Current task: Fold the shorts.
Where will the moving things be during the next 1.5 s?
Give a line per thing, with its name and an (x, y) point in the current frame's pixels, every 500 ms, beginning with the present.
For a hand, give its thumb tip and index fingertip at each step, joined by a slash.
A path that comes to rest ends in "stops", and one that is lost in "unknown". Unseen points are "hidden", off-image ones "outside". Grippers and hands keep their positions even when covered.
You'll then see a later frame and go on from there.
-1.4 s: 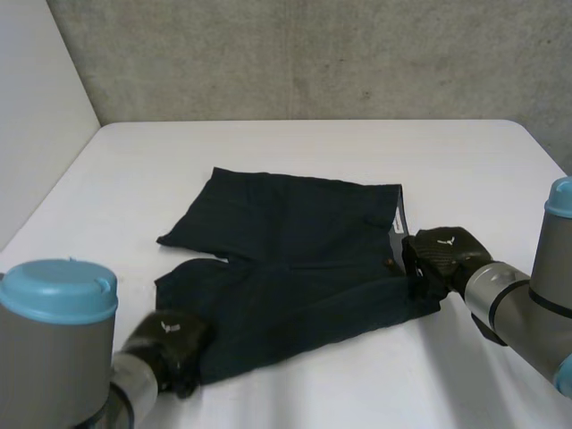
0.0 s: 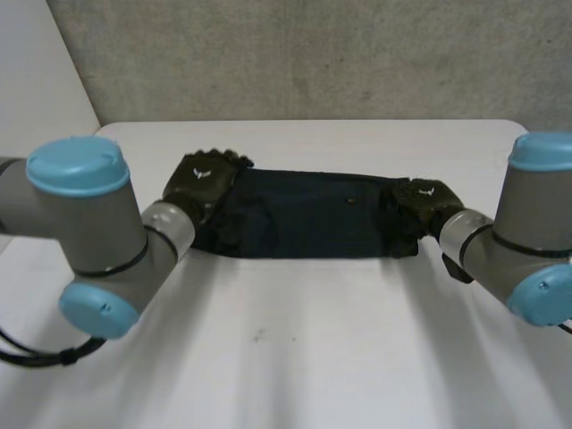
dark shorts: (304, 215) (318, 218) (327, 233) (304, 232)
left black-gloved robot hand: (227, 223)/(252, 164) (227, 266)/(232, 184) (211, 251)/(234, 167) (238, 162)/(255, 72)
right black-gloved robot hand: (399, 241)/(386, 194) (432, 231)/(425, 191) (391, 198)/(360, 161) (322, 185)/(276, 133)

